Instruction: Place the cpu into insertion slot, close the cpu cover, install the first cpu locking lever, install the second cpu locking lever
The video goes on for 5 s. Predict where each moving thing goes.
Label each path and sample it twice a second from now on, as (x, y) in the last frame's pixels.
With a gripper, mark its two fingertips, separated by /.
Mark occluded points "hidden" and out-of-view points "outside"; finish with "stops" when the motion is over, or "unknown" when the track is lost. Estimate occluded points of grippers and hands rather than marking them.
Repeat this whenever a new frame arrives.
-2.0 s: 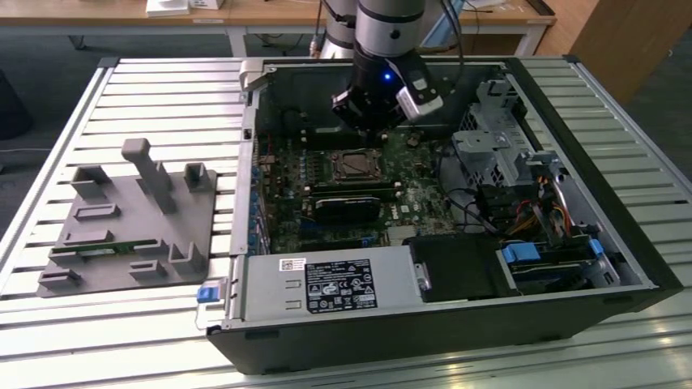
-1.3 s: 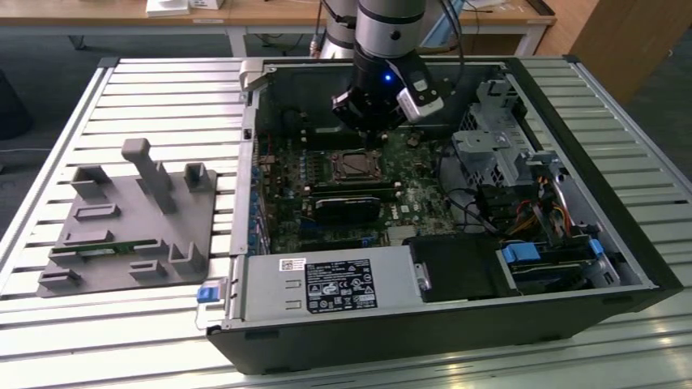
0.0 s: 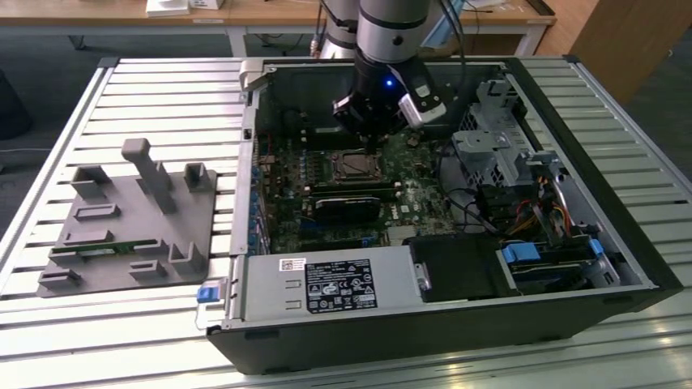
second cpu locking lever: (372, 166) (372, 166) (372, 167) (371, 168) (369, 169) (367, 170) (364, 172) (361, 173) (359, 174) stops
gripper: (369, 158)/(369, 158) (369, 157)/(368, 157) (368, 163)/(368, 163) (368, 168)/(368, 168) (368, 172)/(368, 172) (361, 174)/(360, 174) (357, 177)/(357, 177) (349, 179)/(349, 179) (348, 182)/(347, 182) stops

